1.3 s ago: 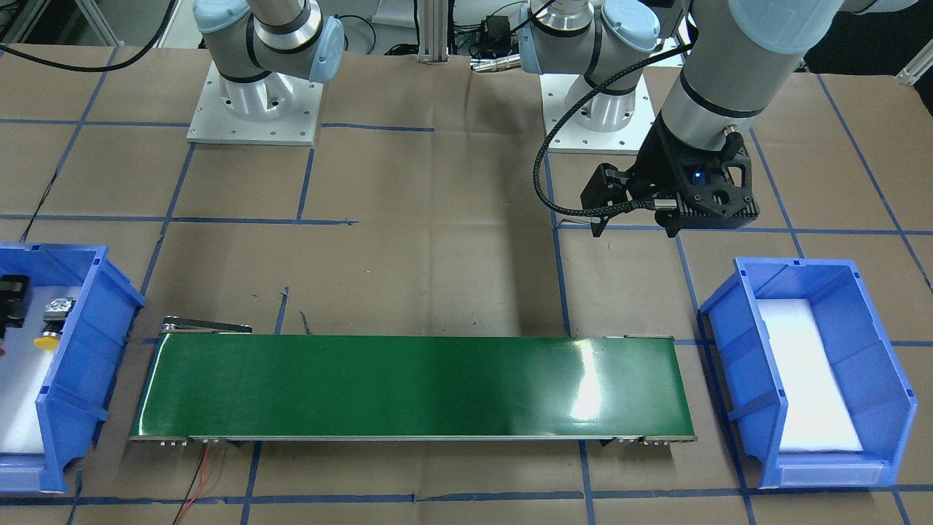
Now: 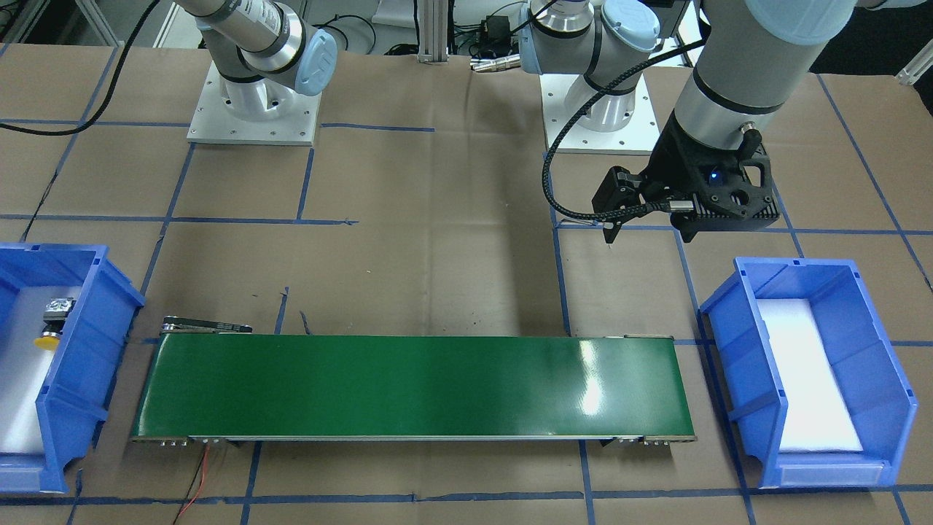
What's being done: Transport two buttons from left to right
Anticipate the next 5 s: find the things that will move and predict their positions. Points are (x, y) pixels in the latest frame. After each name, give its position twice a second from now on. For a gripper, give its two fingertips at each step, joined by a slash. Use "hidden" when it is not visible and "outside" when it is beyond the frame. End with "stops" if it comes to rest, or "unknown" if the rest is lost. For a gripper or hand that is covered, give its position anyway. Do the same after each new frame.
robot's right gripper: outside (30, 374)/(1, 376) (39, 379)/(9, 382) (37, 375)/outside outside (135, 259)/(53, 266) (266, 213)/(192, 216) (279, 193)/(206, 195) stops

